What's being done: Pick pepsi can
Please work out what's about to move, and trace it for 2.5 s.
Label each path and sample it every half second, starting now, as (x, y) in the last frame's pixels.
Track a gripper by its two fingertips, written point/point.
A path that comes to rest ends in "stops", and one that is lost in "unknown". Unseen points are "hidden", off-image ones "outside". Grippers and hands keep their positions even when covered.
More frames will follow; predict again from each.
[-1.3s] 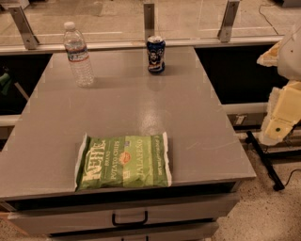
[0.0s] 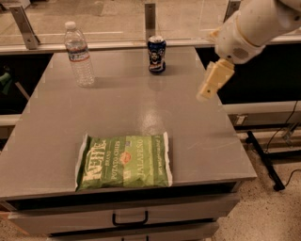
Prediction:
blue pepsi can: (156, 55) (156, 55) (156, 55) (156, 55) (153, 52) (151, 49)
robot gripper: (201, 97)/(205, 38) (173, 81)/(180, 32) (154, 71)/(166, 34) (146, 65)/(159, 37) (144, 57)/(154, 38) (145, 51)/(151, 38)

